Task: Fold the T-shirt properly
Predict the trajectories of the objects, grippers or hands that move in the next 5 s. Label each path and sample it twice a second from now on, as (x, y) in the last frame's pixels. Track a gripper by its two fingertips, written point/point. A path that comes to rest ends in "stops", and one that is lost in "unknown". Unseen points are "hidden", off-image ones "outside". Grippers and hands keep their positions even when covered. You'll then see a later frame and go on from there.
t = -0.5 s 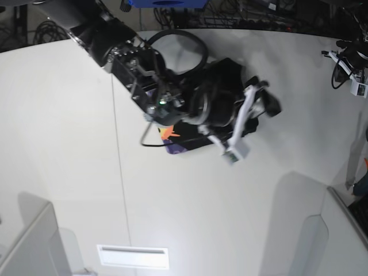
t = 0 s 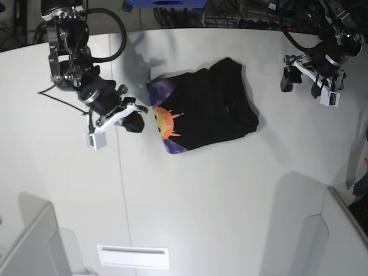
black T-shirt with sun print: (202, 107) (202, 101) (202, 95) (201, 89) (193, 95) (181, 105) (175, 111) (174, 113) (173, 118) stops
robot's left gripper: (310, 94)/(282, 90) (249, 107)/(223, 101) (223, 111)/(208, 109) (217, 102)/(214, 98) (196, 115)/(197, 109) (180, 126)/(181, 121) (176, 127)/(177, 121) (171, 148)/(177, 118) (180, 207)/(178, 170) (270, 125)/(270, 125) (277, 13)/(277, 13)
robot's right gripper: (136, 134)/(136, 134) (135, 116)/(135, 116) (128, 117)/(128, 117) (88, 113)/(88, 113) (81, 102)/(81, 102) (82, 93)/(82, 93) (82, 93)/(82, 93) (82, 93)/(82, 93) (84, 92)/(84, 92) (70, 67)/(69, 67) outside

